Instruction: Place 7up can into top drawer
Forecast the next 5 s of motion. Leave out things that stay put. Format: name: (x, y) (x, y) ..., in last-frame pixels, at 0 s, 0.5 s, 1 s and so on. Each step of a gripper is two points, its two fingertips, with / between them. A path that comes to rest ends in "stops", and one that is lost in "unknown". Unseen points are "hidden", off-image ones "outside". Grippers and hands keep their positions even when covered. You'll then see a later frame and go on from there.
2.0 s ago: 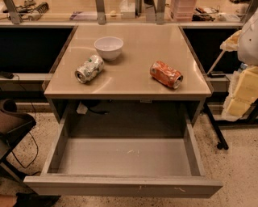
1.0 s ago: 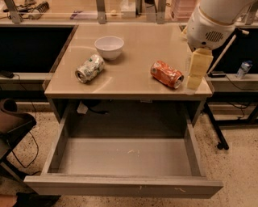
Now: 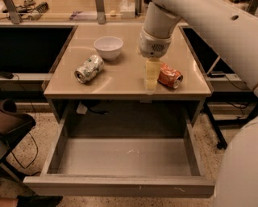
robot gripper with yellow fingers: (150, 92)/(139, 53) (148, 91)/(138, 52) (136, 80)/(120, 45) (115, 72)/(95, 39) (97, 66)/(72, 33) (101, 75)/(79, 43) (106, 84)/(86, 53) (102, 84)/(82, 53) (98, 83)/(84, 57) (95, 80)/(85, 62) (92, 77)/(86, 63)

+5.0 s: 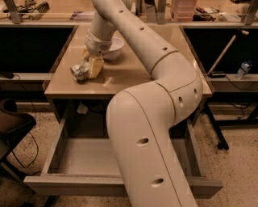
silver and green 7up can: (87, 69) (78, 63) (62, 52) (55, 62) (74, 59) (116, 62) (148, 77) (141, 99) (133, 121) (133, 147) (133, 156)
robot gripper with yellow fingers: (92, 77)/(86, 63) (84, 72)/(79, 57) (68, 63)/(66, 48) (61, 76)/(58, 58) (78, 74)/(77, 55) (117, 78)/(118, 59) (147, 93)/(150, 73) (138, 114)/(143, 95) (129, 135)/(135, 116) (128, 158)/(135, 143) (128, 166)/(135, 150)

